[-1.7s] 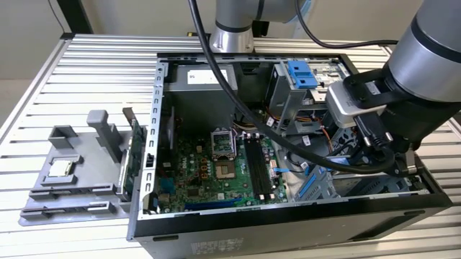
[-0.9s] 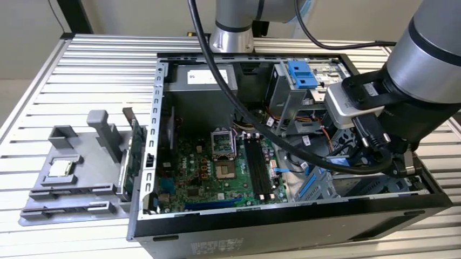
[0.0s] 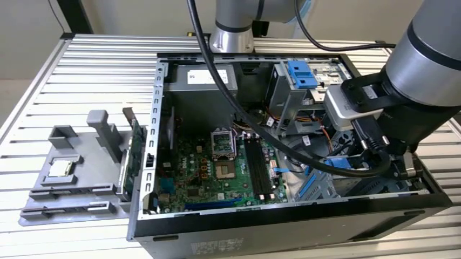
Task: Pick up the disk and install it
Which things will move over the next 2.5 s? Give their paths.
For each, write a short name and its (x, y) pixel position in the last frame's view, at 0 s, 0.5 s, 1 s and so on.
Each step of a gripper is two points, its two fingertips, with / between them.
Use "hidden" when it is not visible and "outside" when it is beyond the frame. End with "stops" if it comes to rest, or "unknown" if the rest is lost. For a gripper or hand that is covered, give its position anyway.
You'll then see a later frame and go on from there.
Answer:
gripper: (348, 134)/(374, 184) (354, 127)/(382, 178) (361, 118)/(392, 170) (373, 145)/(373, 145) stops

